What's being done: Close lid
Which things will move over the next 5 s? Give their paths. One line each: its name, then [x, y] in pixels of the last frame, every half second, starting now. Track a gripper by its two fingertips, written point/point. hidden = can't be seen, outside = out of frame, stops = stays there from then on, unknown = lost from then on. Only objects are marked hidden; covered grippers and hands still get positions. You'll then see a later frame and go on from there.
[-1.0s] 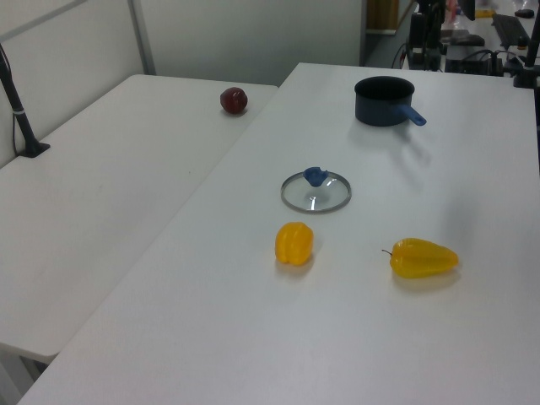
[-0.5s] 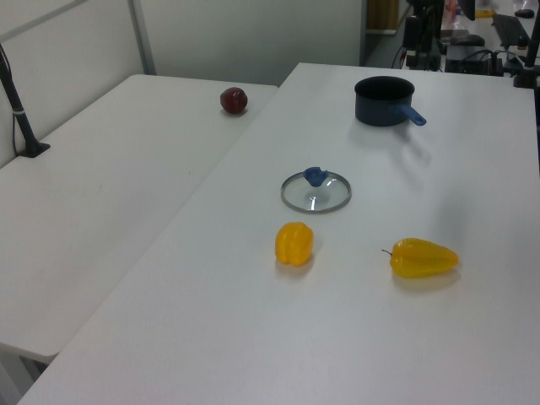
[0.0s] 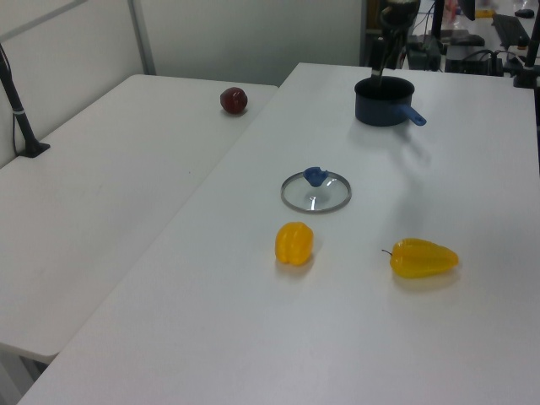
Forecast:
glass lid with blue knob: [316, 190] [316, 190] [316, 190] [316, 190] [316, 190] [315, 188] [314, 182] [324, 149] [352, 99] [376, 77] [387, 76]
gripper: [389, 70]/[374, 85] [348, 117]/[328, 130] [336, 151]/[317, 165] [331, 162]/[312, 177] [330, 166]/[310, 180] [327, 172]/[311, 184] [323, 170]/[311, 180] [328, 138]/[315, 147] [358, 79]/[344, 87] [391, 59]/[377, 66] [398, 61]/[384, 66]

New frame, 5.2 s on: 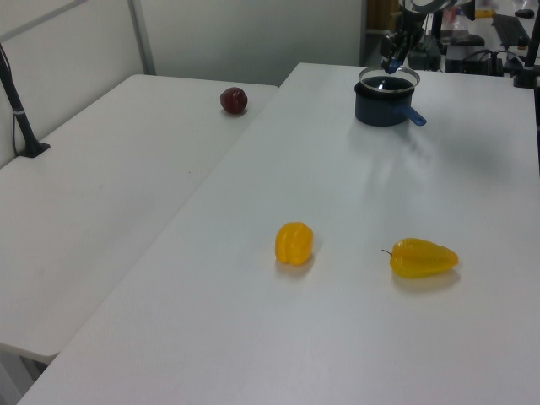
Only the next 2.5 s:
gripper: [399, 63]/[386, 68] [396, 66]/[383, 71] [395, 69]/[381, 73] [394, 72]/[381, 77] [399, 66]/[378, 74] [397, 49]/[378, 62]

